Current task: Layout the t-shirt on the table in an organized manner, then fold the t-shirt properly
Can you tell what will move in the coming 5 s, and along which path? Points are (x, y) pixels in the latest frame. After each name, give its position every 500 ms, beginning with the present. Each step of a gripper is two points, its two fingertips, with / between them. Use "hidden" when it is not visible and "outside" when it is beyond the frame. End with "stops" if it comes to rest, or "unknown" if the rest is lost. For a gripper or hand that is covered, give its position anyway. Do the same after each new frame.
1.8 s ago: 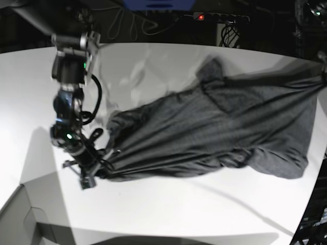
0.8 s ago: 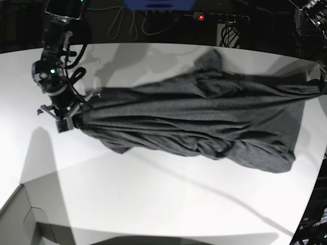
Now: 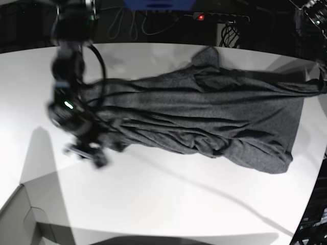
dark grey t-shirt: (208, 114) (208, 114) (208, 114) (198, 120) (196, 119) (195, 118) (194, 118) (194, 118) (194, 118) (194, 120) (193, 121)
robot's left gripper: (324, 91)/(324, 92) (319, 91)/(319, 92) (318, 89)/(318, 90) (319, 87)/(319, 88) (319, 87)/(319, 88) (319, 88)/(319, 88) (318, 87)/(319, 88) (318, 88)/(318, 88) (315, 85)/(315, 86) (313, 85)/(313, 86) (313, 81)/(313, 82)
robot's right gripper: (118, 147)/(102, 155) (174, 146)/(161, 156) (178, 138)/(166, 147) (146, 179)/(145, 179) (113, 187)/(112, 188) (101, 132)/(99, 132) (94, 149)/(81, 153) (154, 164)/(143, 168) (137, 163)/(132, 164) (165, 208)/(164, 208) outside

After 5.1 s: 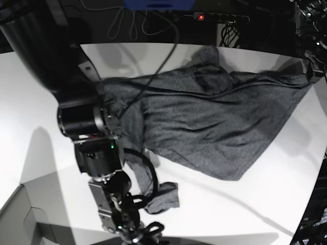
dark grey t-shirt: (193, 121) (193, 121) (193, 121) (193, 121) (193, 121) (194, 120) (198, 121) (191, 122) (185, 123) (186, 124) (184, 127)
robot's left gripper: (313, 81)/(313, 82) (313, 87)/(313, 88) (314, 88)/(316, 97) (314, 141)/(316, 149) (240, 183)/(240, 183) (238, 167)/(238, 167) (286, 155)/(286, 155) (310, 158)/(310, 158) (280, 172)/(280, 172) (276, 143)/(276, 144) (288, 137)/(288, 137)
robot's right gripper: outside (158, 203)/(157, 203) (118, 173)/(117, 173) (80, 135)/(79, 135) (71, 105)/(70, 105) (75, 106)/(74, 106) (103, 103)/(102, 103) (80, 115)/(80, 115) (66, 134)/(65, 134) (101, 147)/(100, 147) (101, 171)/(100, 171)

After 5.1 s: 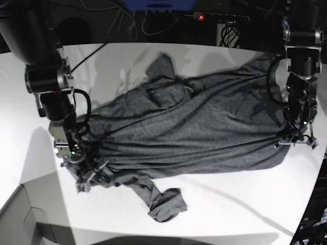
dark grey t-shirt: (183, 128) (183, 129) (183, 129) (183, 127) (181, 124) (181, 124) (181, 124) (181, 128) (170, 137) (165, 138) (165, 138)
robot's left gripper: (288, 138)/(288, 138) (295, 156)/(295, 156) (273, 124)/(273, 124) (282, 129)/(282, 129) (289, 154)/(289, 154) (285, 110)/(285, 110) (277, 95)/(277, 96) (292, 120)/(292, 120) (291, 164)/(291, 164) (275, 156)/(275, 156) (198, 118)/(190, 125)
robot's right gripper: (99, 175)/(98, 175) (79, 171)/(78, 171) (85, 133)/(84, 133) (84, 117)/(83, 117) (79, 103)/(78, 103) (86, 101)/(85, 102) (126, 97)/(125, 97) (105, 100)/(104, 100) (80, 130)/(79, 130) (60, 134)/(59, 135) (62, 114)/(61, 114)

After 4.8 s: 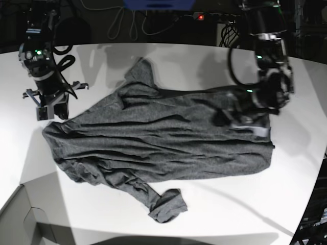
dark grey t-shirt: (165, 138) (165, 138) (165, 138) (165, 138) (165, 138) (165, 138) (166, 137) (169, 136) (172, 135) stops
robot's left gripper: (219, 122)/(218, 125) (155, 95)/(142, 99) (147, 71)/(121, 67) (153, 70)/(129, 69) (153, 71)/(139, 72) (150, 70)/(147, 70) (183, 82)/(182, 82) (233, 78)/(232, 79) (301, 80)/(300, 81) (290, 65)/(290, 65) (290, 80)/(290, 80)
robot's right gripper: (66, 116)/(65, 116) (40, 114)/(40, 114) (21, 110)/(20, 110) (21, 107)/(20, 107) (22, 105)/(21, 105) (22, 105)/(21, 105) (21, 106)/(21, 106) (34, 112)/(33, 112) (70, 125)/(69, 125) (91, 114)/(90, 114) (88, 110)/(87, 110)

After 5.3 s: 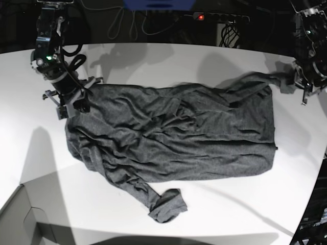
dark grey t-shirt: (174, 134) (174, 134) (174, 134) (175, 133) (177, 127) (180, 118) (188, 118) (195, 118) stops
robot's left gripper: (291, 86)/(291, 87) (293, 94)/(292, 100) (317, 87)/(317, 95) (321, 112)/(322, 119) (309, 146)/(310, 154) (243, 179)/(241, 186) (252, 153)/(247, 158) (265, 154)/(259, 159) (233, 188)/(228, 194) (180, 207)/(173, 210) (172, 200)/(165, 203)
robot's right gripper: (88, 109)/(87, 109) (88, 109)/(87, 109) (71, 120)/(66, 122) (93, 151)/(89, 153) (113, 149)/(109, 150) (107, 101)/(103, 104) (89, 134)/(85, 137) (122, 126)/(118, 129) (118, 116)/(114, 119) (105, 115)/(100, 118) (102, 122)/(98, 125)

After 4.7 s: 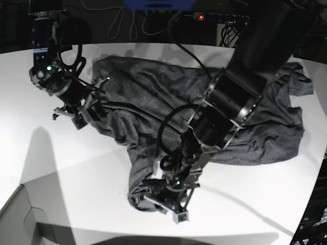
robot's left gripper: (164, 206)/(157, 207) (220, 206)/(213, 210) (263, 160)/(258, 164) (268, 145)/(263, 149) (268, 145)/(263, 149) (267, 146)/(262, 150) (257, 163)/(248, 171) (216, 170)/(195, 182) (196, 181)/(183, 186) (197, 171)/(182, 178) (192, 167)/(178, 174)
robot's right gripper: (105, 114)/(100, 117) (99, 147)/(92, 150) (143, 189)/(131, 190) (144, 174)/(131, 175) (140, 170)/(139, 170) (193, 159)/(192, 160) (183, 132)/(183, 133) (152, 129)/(147, 135) (125, 118)/(119, 123) (120, 115)/(114, 120) (117, 115)/(111, 119)

